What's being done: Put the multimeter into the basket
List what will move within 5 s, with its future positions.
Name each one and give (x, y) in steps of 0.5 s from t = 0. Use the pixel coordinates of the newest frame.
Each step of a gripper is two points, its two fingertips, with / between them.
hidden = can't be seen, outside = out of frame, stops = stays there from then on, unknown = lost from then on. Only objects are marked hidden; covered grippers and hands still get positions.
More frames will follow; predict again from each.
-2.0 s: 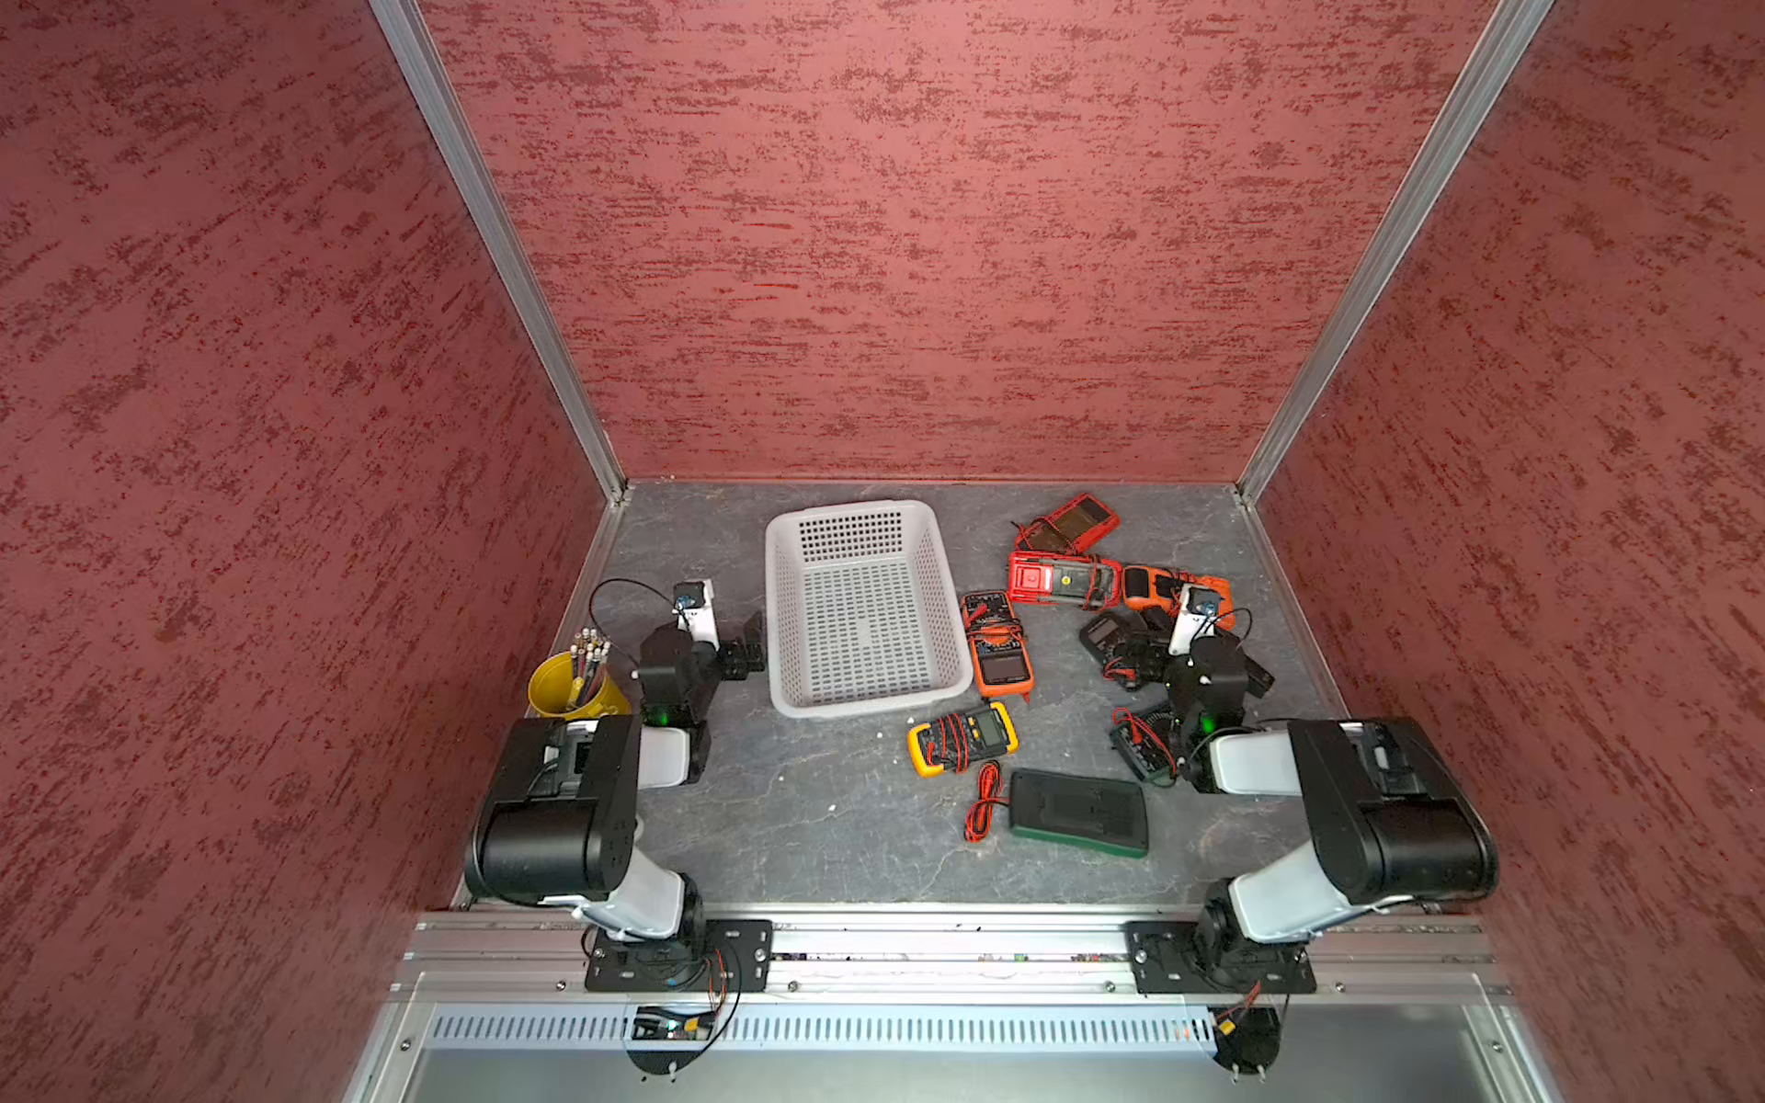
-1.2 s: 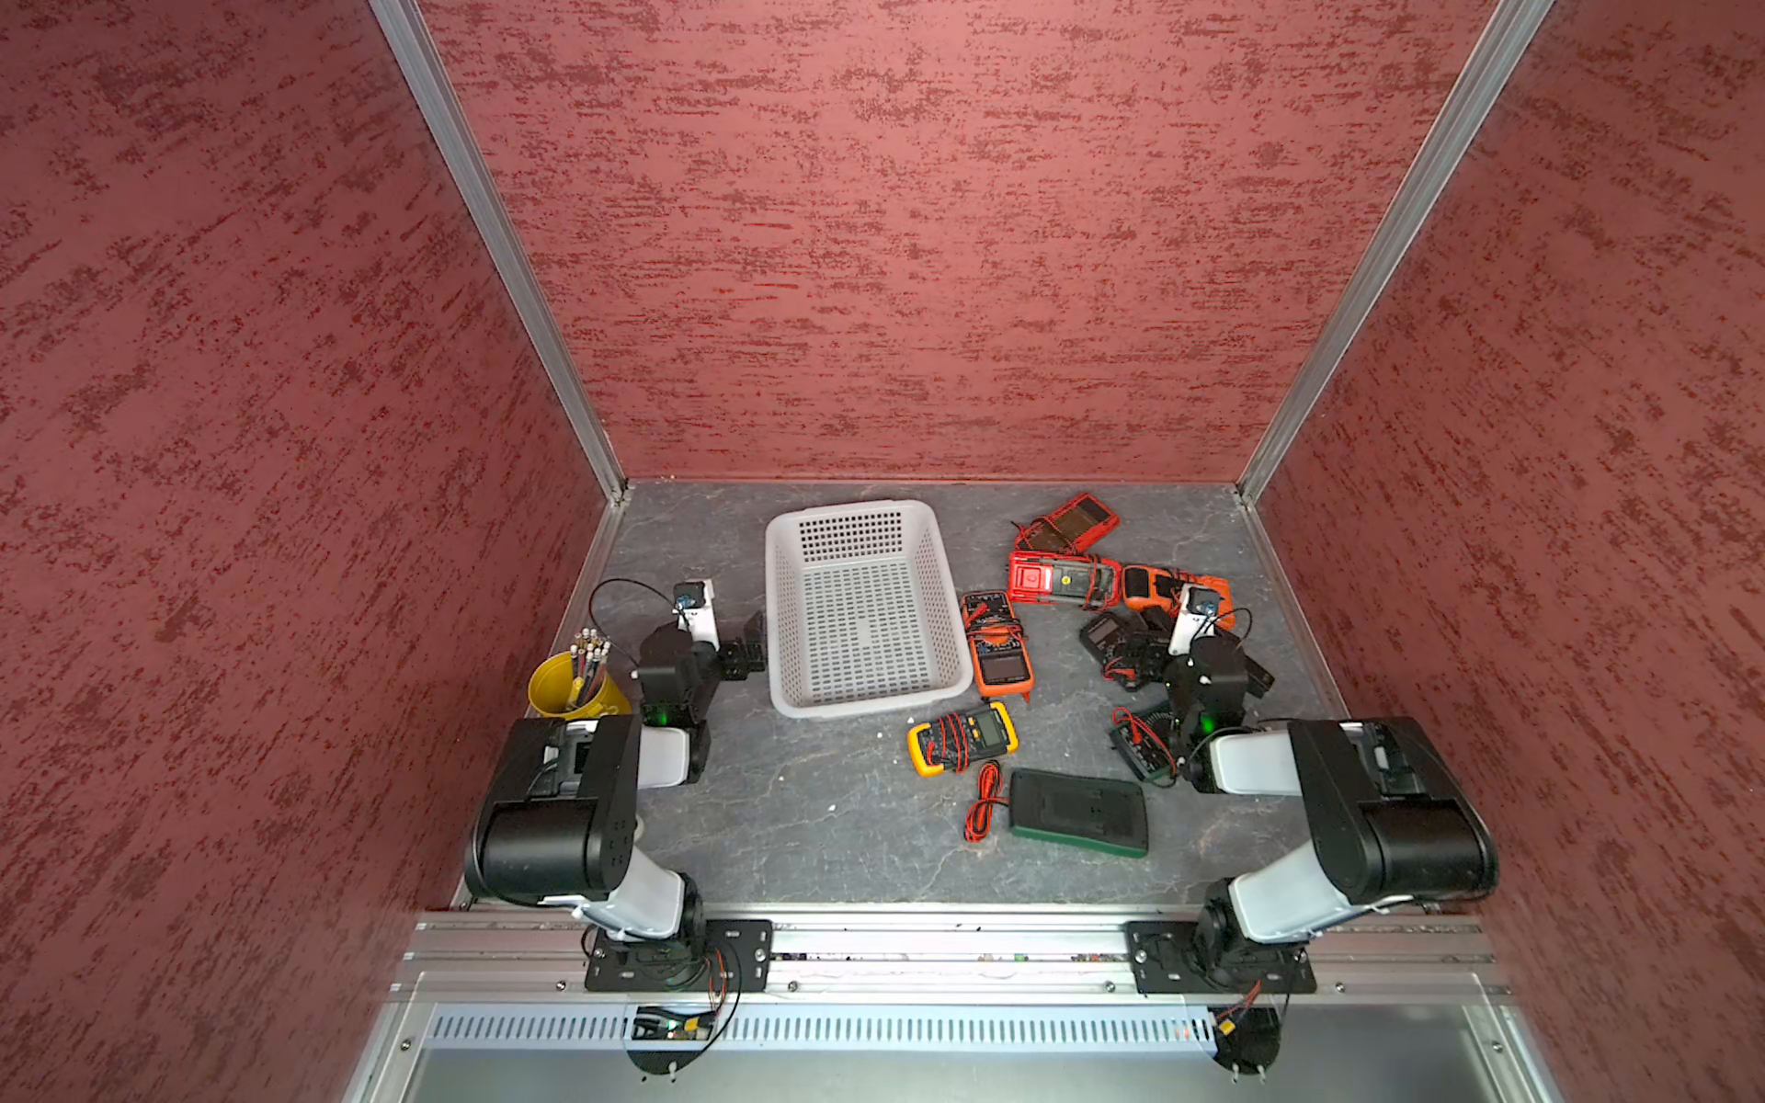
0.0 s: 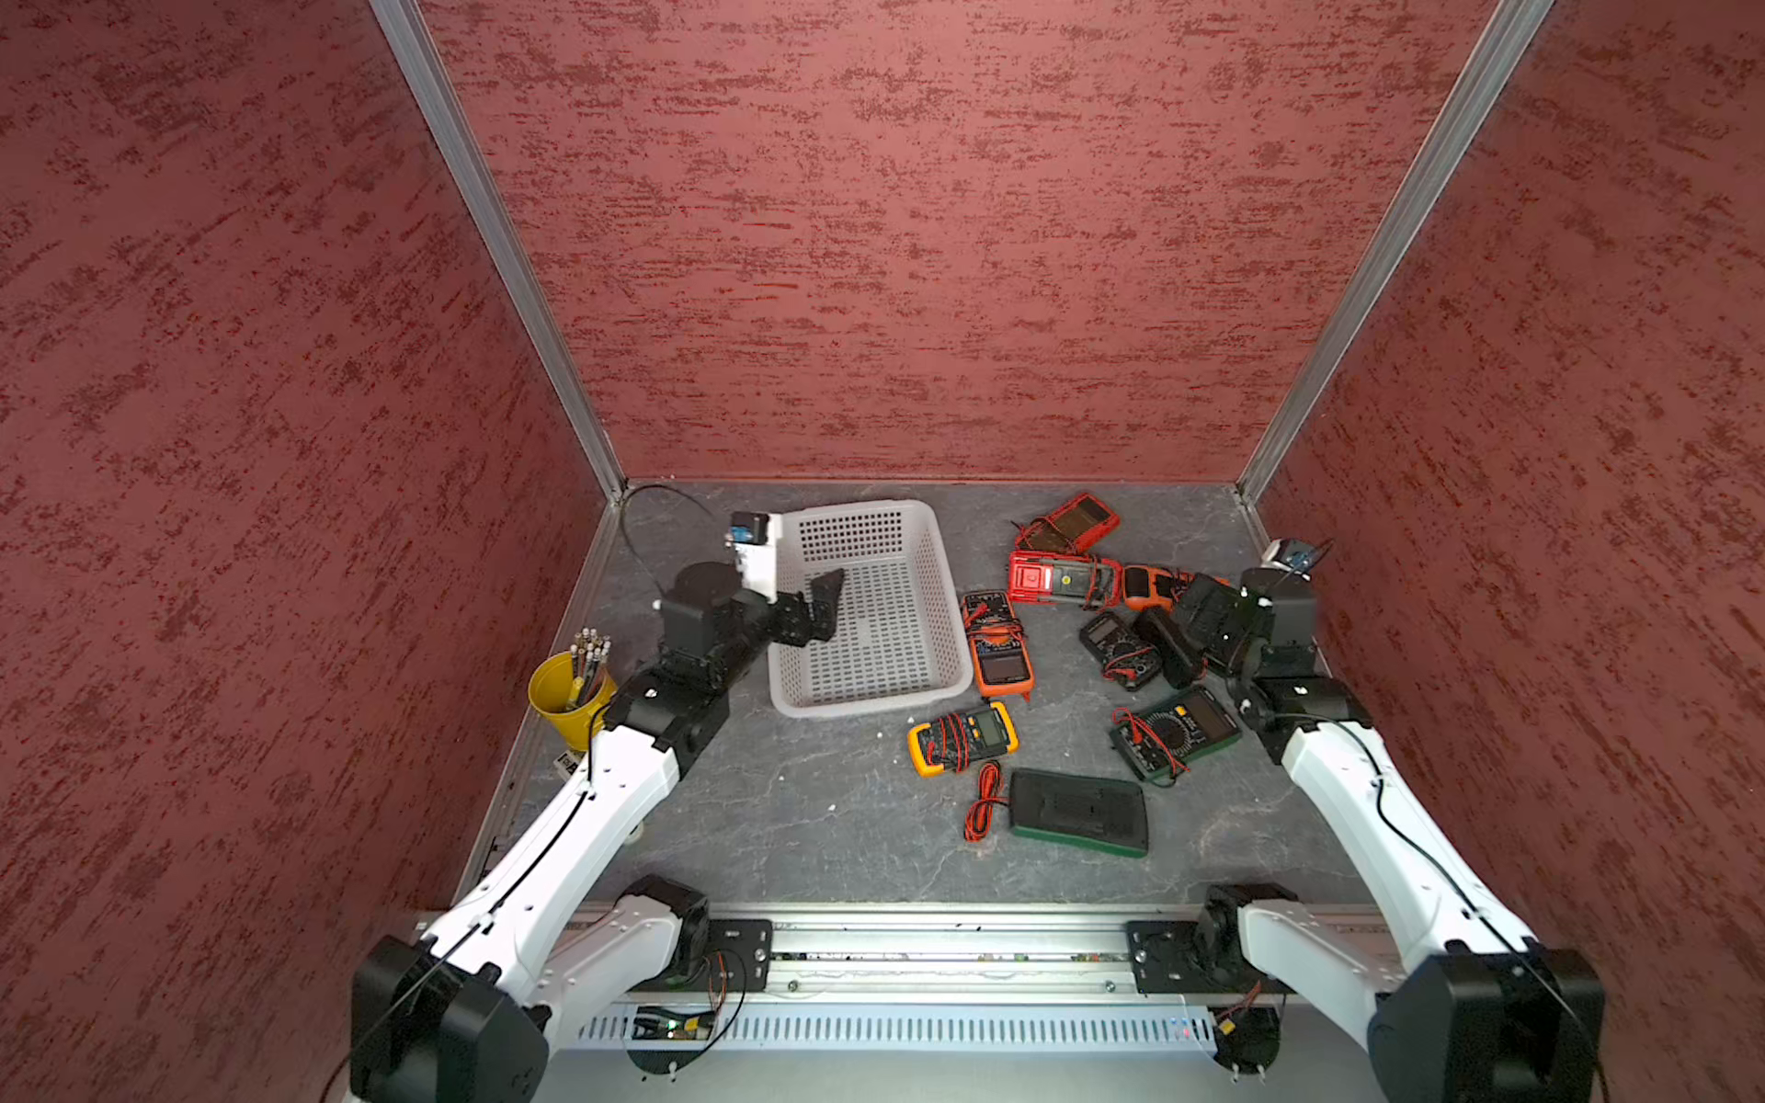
plain black multimeter with green edge: (1078, 811) (1078, 811) (1078, 811) (1078, 811) (1080, 809) (1076, 802) (1120, 700) (938, 546) (881, 546) (873, 565) (872, 576)
robot's left gripper: (772, 564)/(841, 574) (1006, 673)/(1047, 737) (1080, 748)/(1096, 820) (1075, 770)/(1083, 841) (1066, 777)/(1074, 847) (1065, 768)/(1072, 829) (1081, 673)/(1095, 742) (906, 534)/(940, 584) (851, 531)/(881, 573) (857, 544)/(877, 587) (860, 561)/(875, 604)
robot's right gripper: (1192, 582)/(1262, 615) (1173, 591)/(1241, 625) (1166, 612)/(1234, 645) (1163, 612)/(1232, 643) (1166, 613)/(1236, 644) (1168, 615)/(1238, 646) (1186, 568)/(1257, 602) (1188, 558)/(1256, 597) (1171, 573)/(1239, 613) (1166, 561)/(1238, 598) (1157, 555)/(1229, 588)

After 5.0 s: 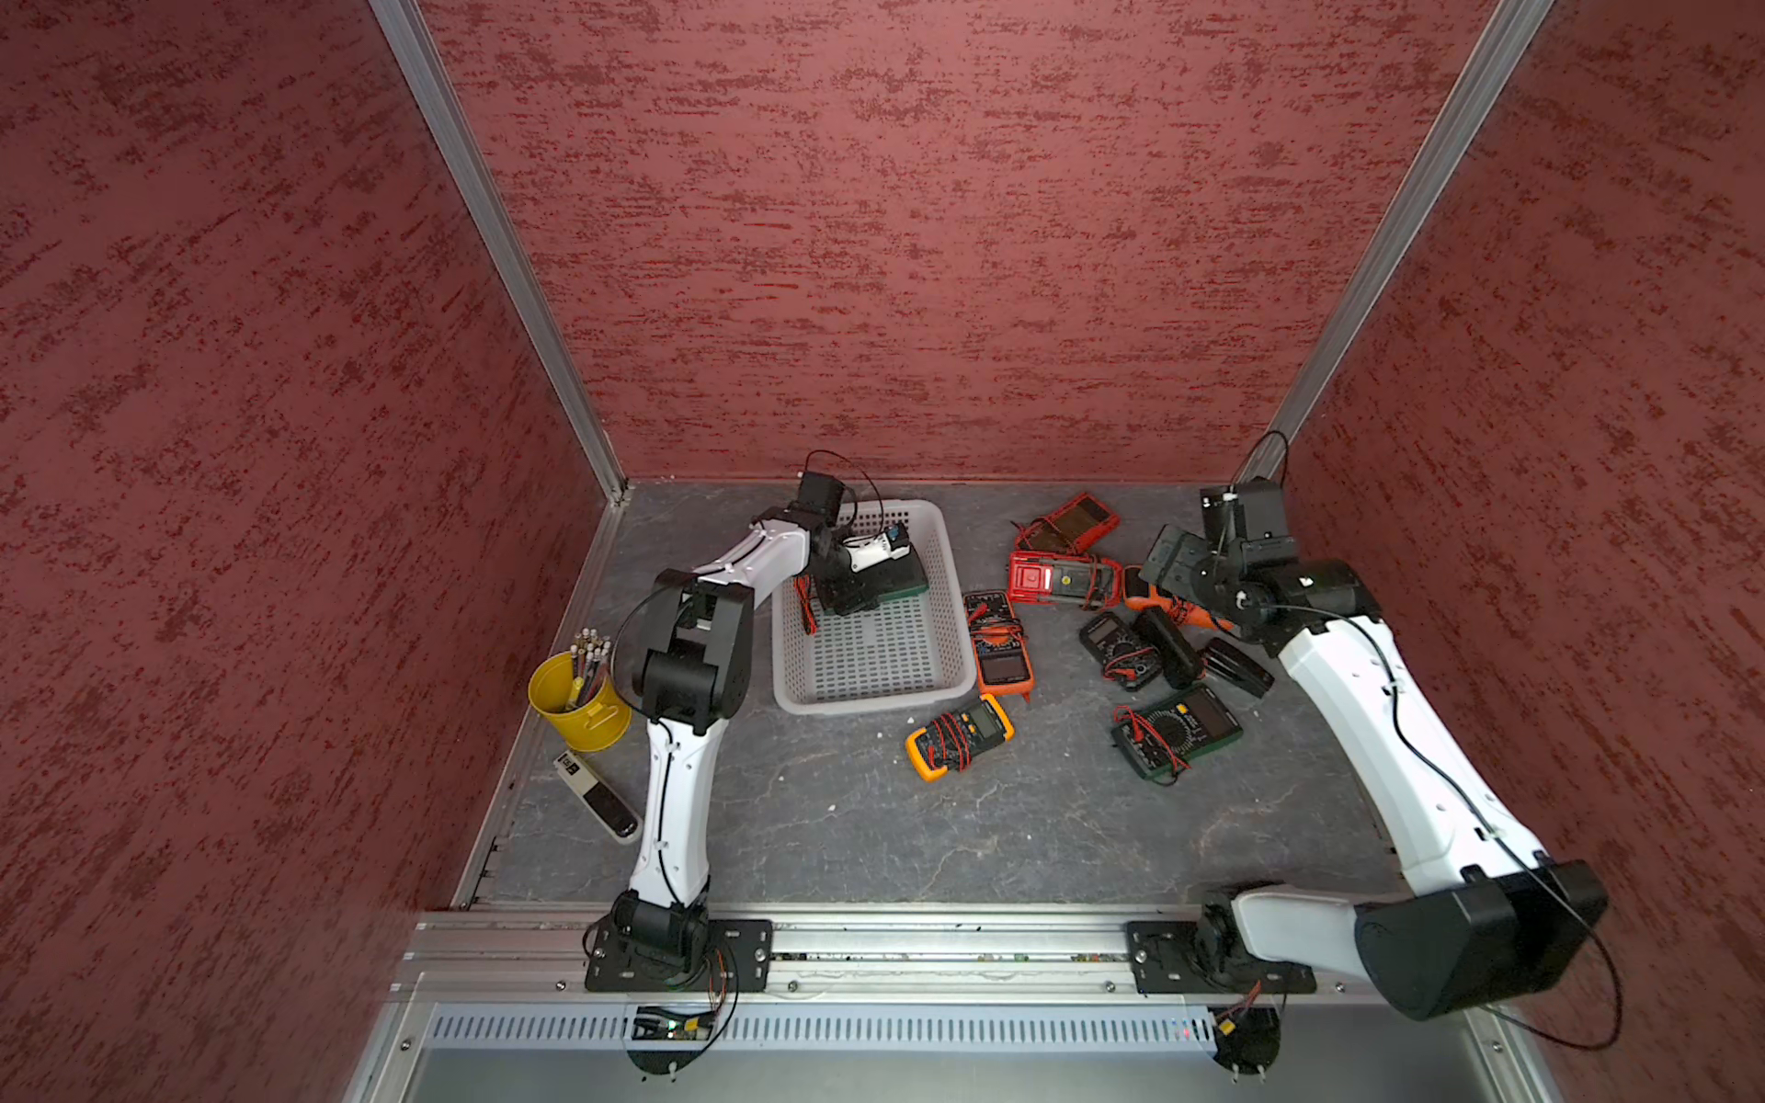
yellow multimeter: (960, 736) (960, 736) (960, 736) hidden hidden hidden hidden hidden (1001, 758) (1007, 687) (996, 619)
robot's left gripper: (860, 561)/(875, 604) (858, 551)/(878, 600) (883, 513)/(923, 566) (953, 662)/(999, 716) (914, 753)/(963, 809) (917, 730)/(967, 784) (922, 723)/(968, 778) (955, 744)/(993, 804) (979, 737)/(1007, 778) (1001, 736)/(1027, 785) (954, 598)/(990, 640)
robot's right gripper: (1157, 555)/(1229, 588) (1143, 563)/(1214, 594) (1126, 574)/(1195, 604) (1147, 609)/(1215, 644) (1147, 629)/(1215, 665) (1150, 621)/(1217, 657) (1153, 620)/(1221, 657) (1153, 621)/(1221, 657) (1153, 619)/(1221, 654) (1161, 616)/(1231, 651) (1179, 586)/(1249, 624)

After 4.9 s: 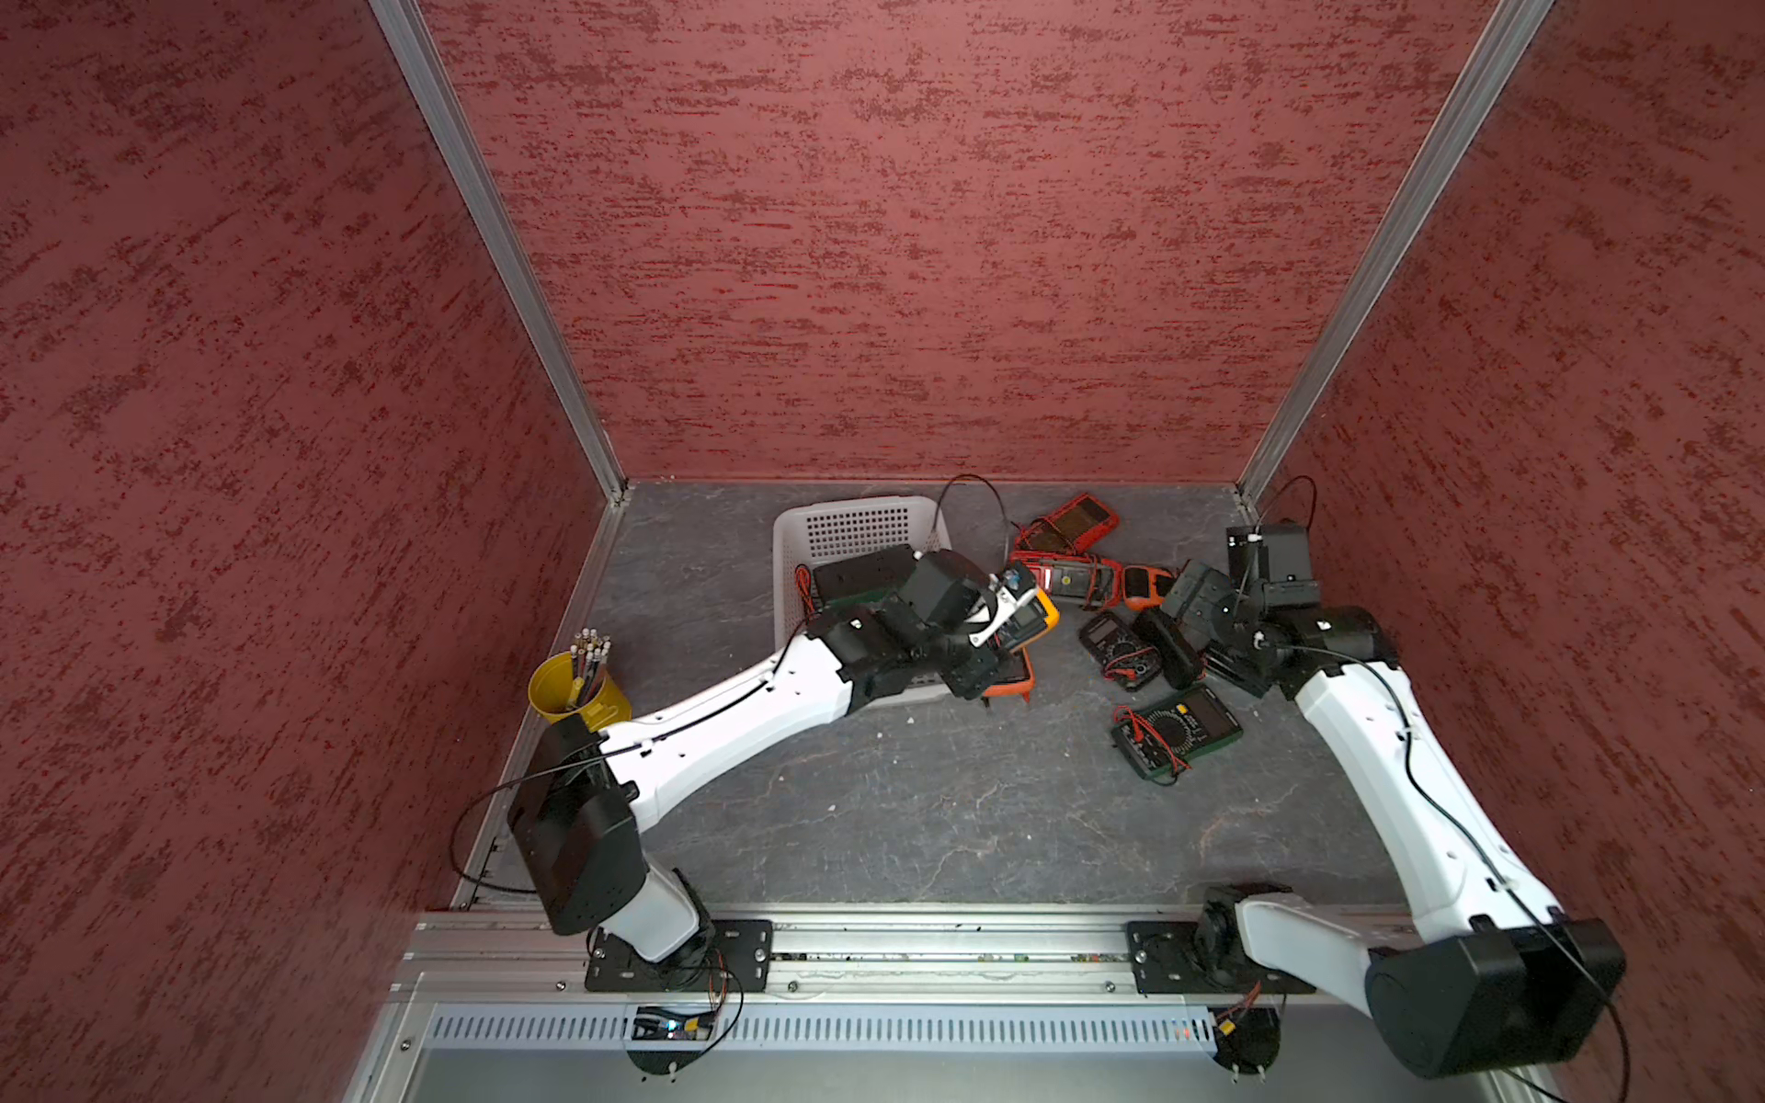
yellow multimeter: (1012, 626) (888, 571) (874, 587) (888, 607) stops
robot's left gripper: (973, 616)/(1008, 660) (861, 565)/(890, 600) (856, 582)/(876, 616) (874, 598)/(890, 634) (882, 591)/(904, 641) (880, 579)/(907, 629) (824, 531)/(871, 576) (775, 532)/(841, 545) (744, 547)/(809, 535) stops
robot's right gripper: (1179, 588)/(1250, 626) (1153, 582)/(1223, 618) (1156, 552)/(1226, 590) (1161, 554)/(1232, 592) (1162, 558)/(1234, 595) (1159, 569)/(1232, 605) (1115, 579)/(1185, 607) (1090, 599)/(1160, 620) (1047, 629)/(1114, 635) (1008, 627)/(1070, 627) (981, 635)/(1040, 635)

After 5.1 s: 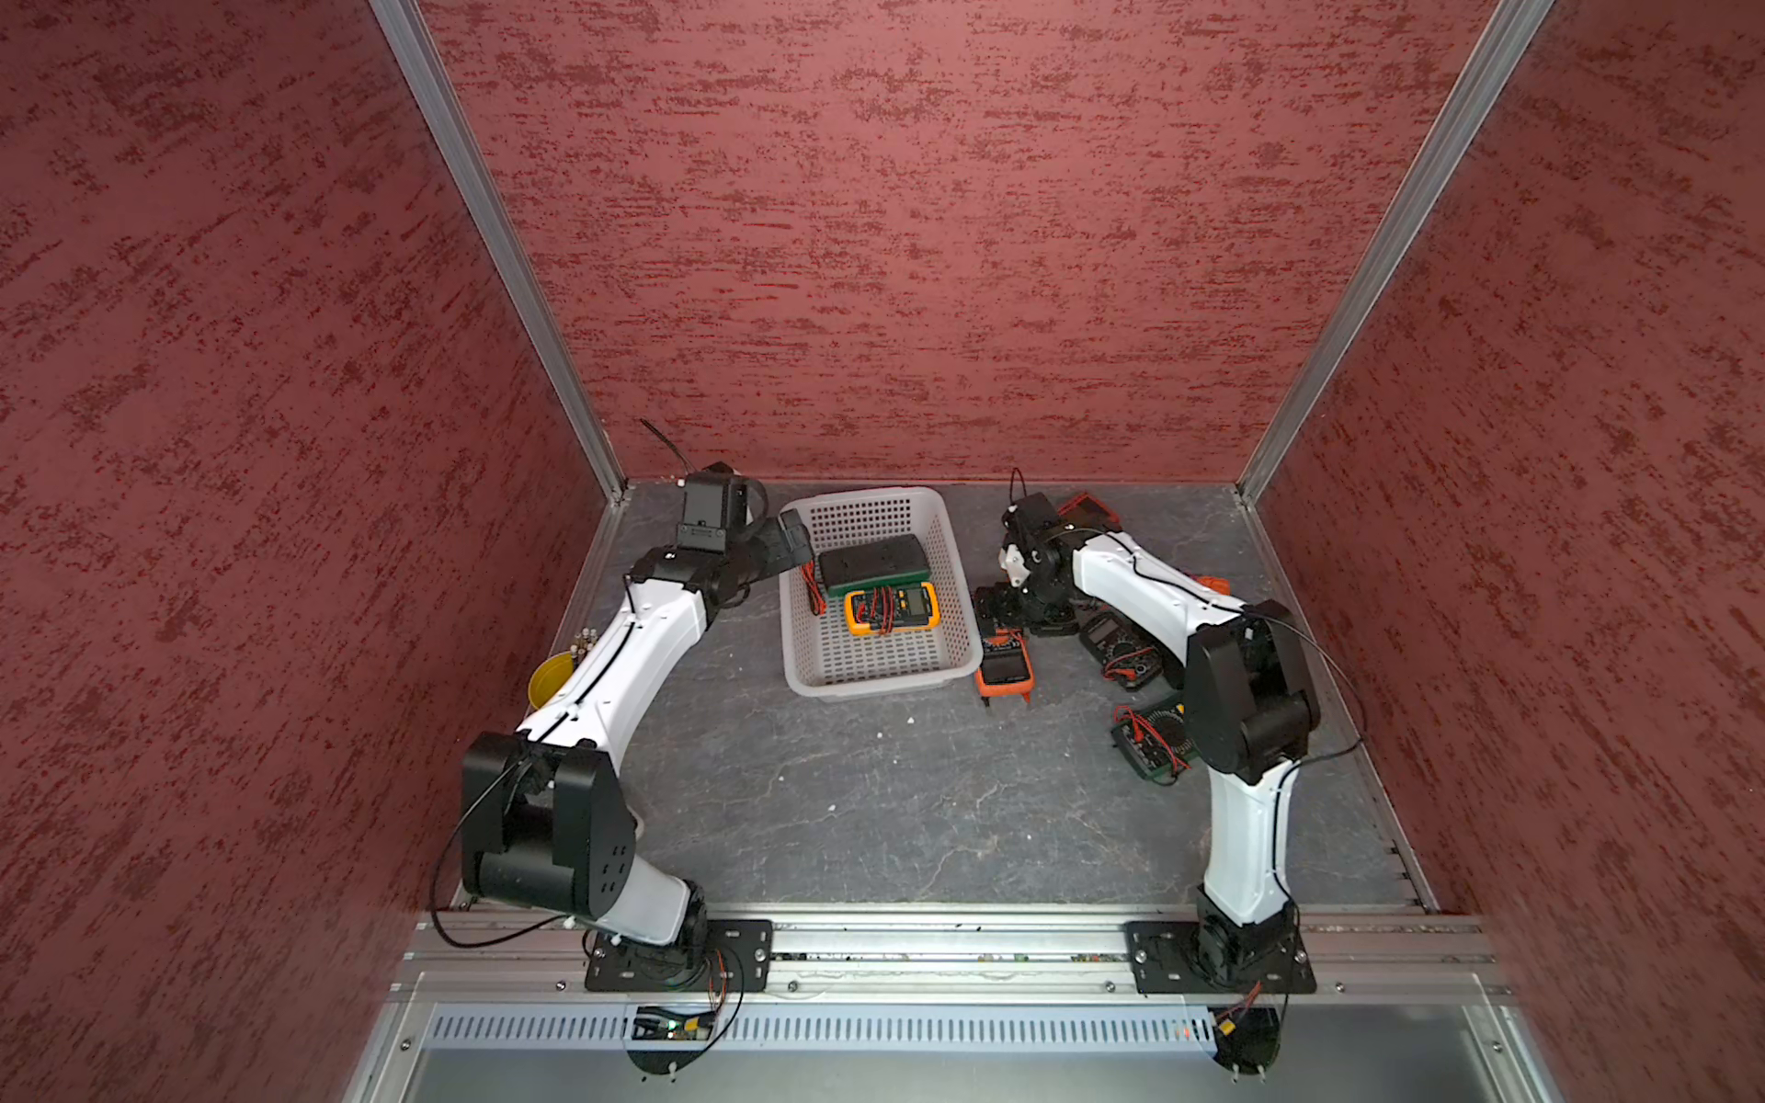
orange multimeter: (998, 645) (998, 645) (1003, 637) (1007, 591) (976, 541) (900, 570) (841, 599) (853, 628) (858, 653) (863, 678) (863, 684)
robot's left gripper: (744, 557)/(805, 533) (745, 567)/(805, 540) (745, 570)/(803, 542) (736, 579)/(791, 544) (733, 583)/(786, 543) (704, 597)/(751, 549) (681, 604)/(725, 552) (686, 604)/(728, 551) stops
robot's right gripper: (977, 635)/(1036, 634) (968, 649)/(1027, 648) (979, 660)/(1031, 655) (993, 607)/(1048, 596) (952, 535)/(1005, 515) (843, 582)/(880, 543) (853, 647)/(878, 600) (865, 665)/(885, 615) (872, 683)/(886, 631) (877, 706)/(890, 655) (861, 694)/(876, 636)

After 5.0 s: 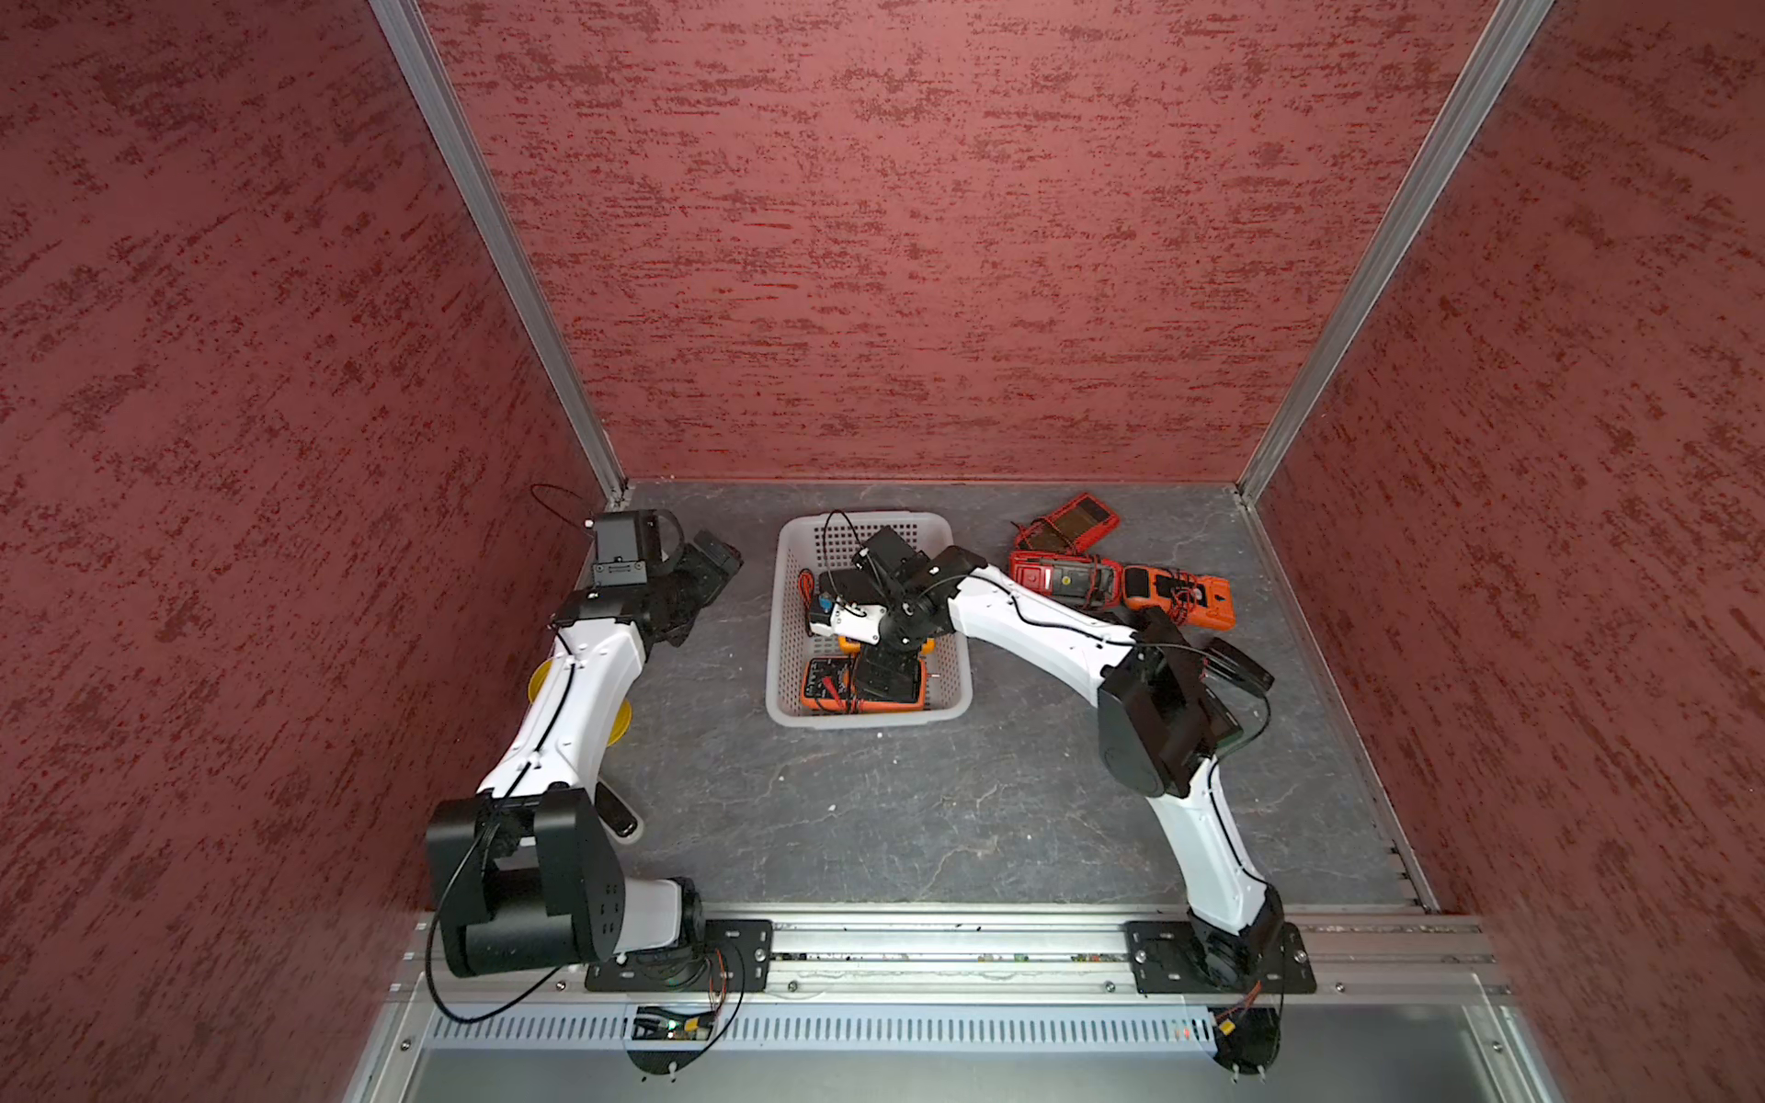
green multimeter with dial and wrapped leads: (1175, 733) (1175, 733) (1175, 733) (1175, 733) (1175, 733) (1175, 734) (1179, 741) (1203, 720) (1147, 607) (993, 538) (880, 587)
robot's left gripper: (696, 607)/(737, 554) (704, 599)/(746, 549) (723, 581)/(773, 540) (728, 576)/(779, 537) (729, 577)/(780, 537) (729, 577)/(780, 537) (729, 577)/(780, 537) (729, 577)/(779, 537) (732, 577)/(781, 537) (743, 591)/(789, 549) (736, 619)/(777, 570)
robot's right gripper: (861, 694)/(876, 636) (865, 588)/(908, 544) (1055, 580)/(1122, 596) (1144, 715)/(1205, 762) (1151, 704)/(1203, 756) (1153, 710)/(1200, 765) (1161, 721)/(1200, 770) (1191, 693)/(1236, 744) (1124, 579)/(1182, 604) (964, 546)/(1016, 526) (867, 599)/(899, 554)

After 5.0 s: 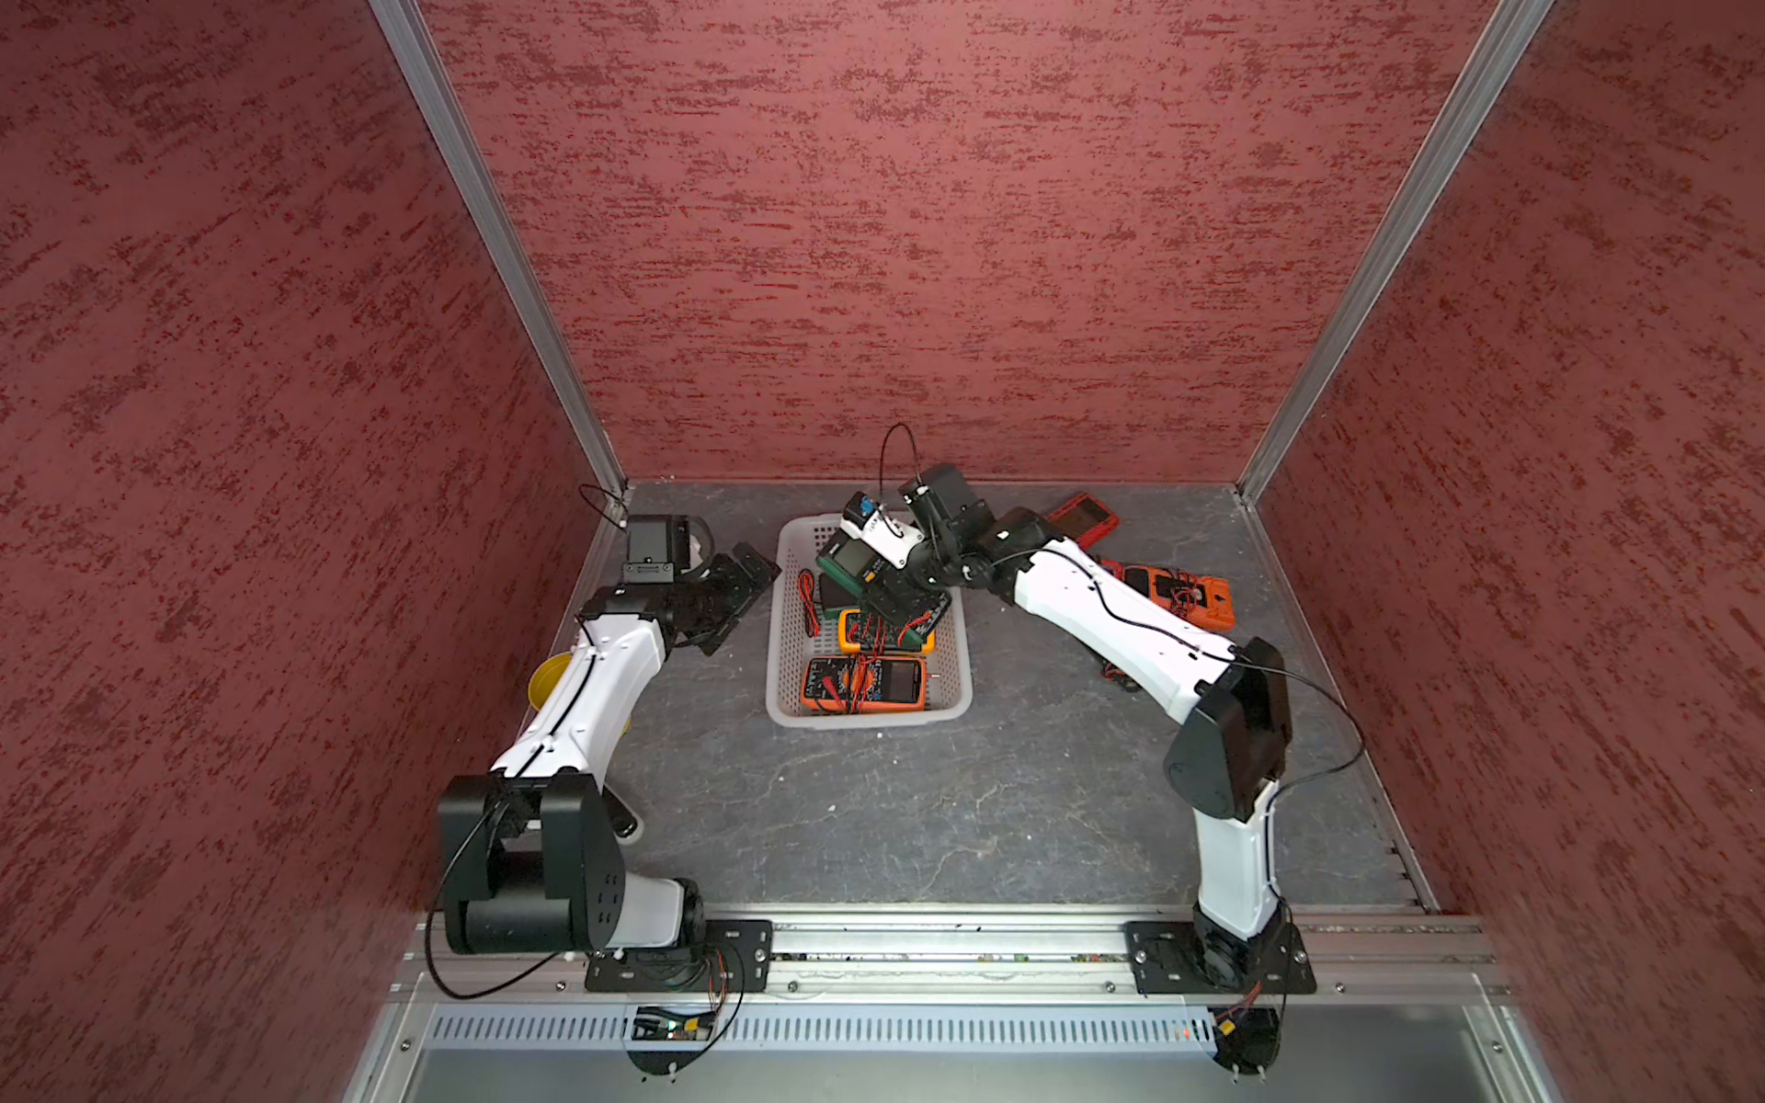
green multimeter with dial and wrapped leads: (880, 587) (866, 654) (865, 674) stops
robot's left gripper: (736, 619)/(777, 570) (709, 628)/(748, 573) (707, 628)/(746, 573) (707, 628)/(746, 573) (707, 629)/(745, 574) (704, 619)/(743, 565) (759, 534)/(818, 506) (845, 532)/(909, 523) (843, 536)/(909, 528) (825, 539)/(889, 527) (807, 542)/(869, 525)
robot's right gripper: (867, 599)/(899, 554) (859, 675)/(875, 621) (863, 695)/(872, 641) (861, 704)/(867, 648) (852, 711)/(858, 645) (841, 627)/(872, 556) (998, 514)/(1064, 508) (1080, 598)/(1142, 610) (1093, 625)/(1152, 619) (1085, 643)/(1136, 630) (1088, 660)/(1134, 645)

